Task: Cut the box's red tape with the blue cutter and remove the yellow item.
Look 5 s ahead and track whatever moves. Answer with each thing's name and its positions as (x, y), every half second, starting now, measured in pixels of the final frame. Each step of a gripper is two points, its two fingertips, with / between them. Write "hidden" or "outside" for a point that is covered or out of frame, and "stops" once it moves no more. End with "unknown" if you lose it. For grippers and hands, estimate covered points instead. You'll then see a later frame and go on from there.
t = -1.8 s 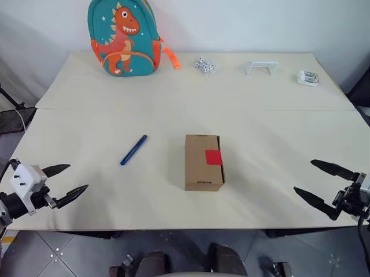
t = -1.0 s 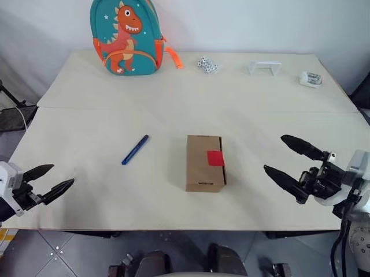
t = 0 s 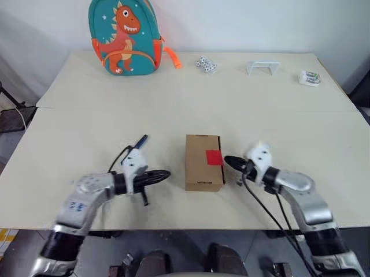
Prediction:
blue cutter: (134, 150) (134, 150) (134, 150) (134, 150) (134, 150) (134, 150) (134, 150) (133, 150) (133, 151) (139, 159) (143, 164)
left gripper: (171, 173)/(171, 174) (170, 175)/(170, 177) (169, 177)/(170, 179) (129, 173)/(138, 181) (66, 167)/(87, 181) (86, 160)/(105, 172) (124, 147)/(143, 159) (122, 147)/(137, 155) (127, 151)/(133, 155) (143, 170)/(143, 176) (175, 186)/(175, 194)
right gripper: (225, 158)/(224, 160) (225, 144)/(224, 147) (224, 131)/(224, 134) (237, 128)/(233, 140) (259, 134)/(248, 165) (261, 135)/(249, 170) (260, 137)/(247, 172) (258, 137)/(244, 171) (256, 136)/(242, 170) (261, 141)/(247, 173) (265, 158)/(253, 191)

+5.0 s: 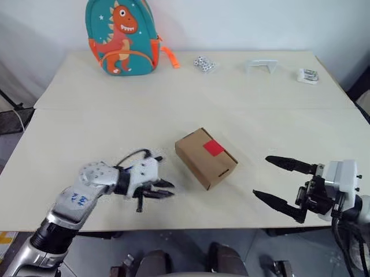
cardboard box with red tape: (206, 159) (206, 159) (206, 159) (206, 159) (212, 159) (213, 159) (212, 159) (209, 159) stops
blue cutter: (143, 164) (143, 164) (143, 164) (145, 168) (161, 185) (201, 204) (213, 207) (216, 206) (218, 205) (214, 205) (210, 204)
left gripper: (175, 186)/(175, 194) (124, 154)/(134, 173) (136, 155)/(144, 173) (142, 165)/(144, 172) (159, 182)/(159, 188) (200, 201)/(200, 208) (210, 204)/(210, 211) (211, 203)/(211, 209) (210, 202)/(211, 208) (207, 202)/(208, 208) (204, 202)/(205, 208)
right gripper: (265, 158)/(253, 191) (249, 141)/(237, 178) (243, 141)/(232, 177) (246, 141)/(234, 177) (261, 157)/(251, 195) (279, 183)/(269, 218) (266, 193)/(258, 217) (243, 200)/(241, 211) (229, 204)/(229, 207) (226, 204)/(226, 207) (223, 204)/(223, 207)

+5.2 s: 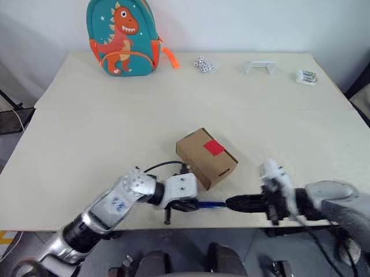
blue cutter: (205, 205) (215, 196) (223, 191) (223, 190) (223, 190) (223, 181) (256, 147) (243, 149) (237, 145) (235, 145) (239, 150)
left gripper: (199, 202)/(199, 208) (211, 191)/(209, 198) (220, 186)/(219, 193) (221, 186)/(220, 193) (223, 177)/(219, 196) (168, 161)/(168, 199) (185, 143)/(185, 148) (199, 145)/(199, 148) (201, 146)/(201, 148) stops
right gripper: (225, 201)/(225, 204) (235, 171)/(232, 186) (225, 181)/(217, 193) (221, 184)/(217, 192) (220, 185)/(217, 191) (225, 179)/(223, 184) (258, 145)/(256, 150) (244, 148)/(242, 154) (237, 144)/(235, 148) (236, 144)/(233, 149) (241, 149)/(239, 154)

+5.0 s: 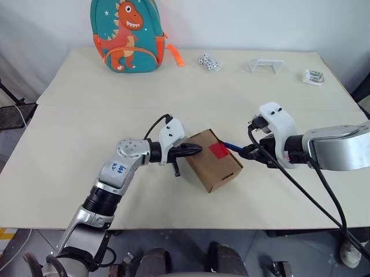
cardboard box with red tape: (211, 160) (212, 161) (212, 161) (212, 161) (210, 161) (210, 161) (208, 161) (205, 163) (201, 167) (198, 170) (198, 170)
blue cutter: (239, 150) (243, 158) (254, 165) (271, 148) (312, 143) (298, 155) (291, 162) (292, 162) (292, 162) (293, 162) hidden
left gripper: (202, 147)/(203, 149) (206, 150)/(206, 152) (207, 150)/(207, 152) (206, 151)/(206, 153) (206, 152)/(206, 154) (205, 152)/(205, 154) (193, 146)/(193, 148) (183, 150)/(183, 152) (181, 158)/(181, 160) (180, 165)/(180, 167) (184, 152)/(183, 154)
right gripper: (241, 149)/(239, 154) (245, 156)/(243, 161) (255, 164)/(253, 168) (276, 148)/(273, 153) (314, 143)/(309, 147) (301, 158)/(295, 161) (330, 137)/(309, 145) (285, 146)/(274, 154) (249, 162)/(243, 167) (219, 175)/(219, 179) (240, 164)/(234, 170)

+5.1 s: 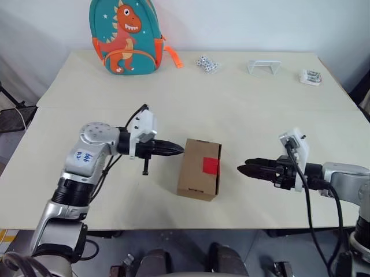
left gripper: (184, 149)/(184, 152) (199, 160)/(198, 162) (199, 160)/(198, 162) (199, 161)/(198, 163) (199, 162)/(198, 164) (199, 163)/(198, 165) (198, 163)/(197, 165) (196, 163)/(196, 165) stops
right gripper: (245, 162)/(237, 168) (217, 167)/(216, 168) (215, 168)/(214, 171) (219, 170)/(218, 172) (223, 172)/(222, 174) (228, 174)/(227, 176) (230, 167)/(229, 169) (228, 163)/(227, 164) (219, 166)/(218, 167) (212, 170)/(212, 172) (213, 172)/(212, 174)

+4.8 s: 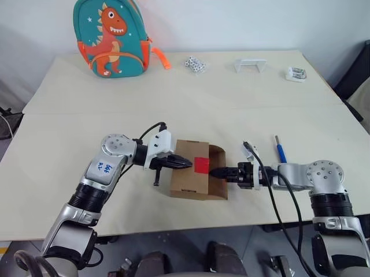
cardboard box with red tape: (199, 170) (206, 168) (227, 156) (241, 152) (244, 147) (244, 144) (243, 142) (242, 141) (241, 140) (245, 141) (240, 144)
blue cutter: (283, 159) (290, 161) (292, 162) (295, 163) (296, 164) (296, 164) (293, 162) stops
left gripper: (193, 163)/(192, 166) (195, 162)/(195, 164) (208, 156)/(208, 158) (221, 155)/(221, 158) (223, 160)/(223, 162) (220, 160)/(220, 162) (209, 152)/(209, 155) (215, 137)/(215, 140) (231, 140)/(231, 143) (224, 141)/(224, 143) (212, 143)/(212, 145)
right gripper: (209, 171)/(209, 174) (218, 173)/(217, 175) (240, 155)/(240, 158) (254, 147)/(253, 149) (253, 139)/(253, 141) (254, 135)/(254, 138) (253, 133)/(253, 135) (252, 132)/(252, 134) (251, 131)/(251, 134) (259, 132)/(258, 135) (255, 136)/(255, 138)

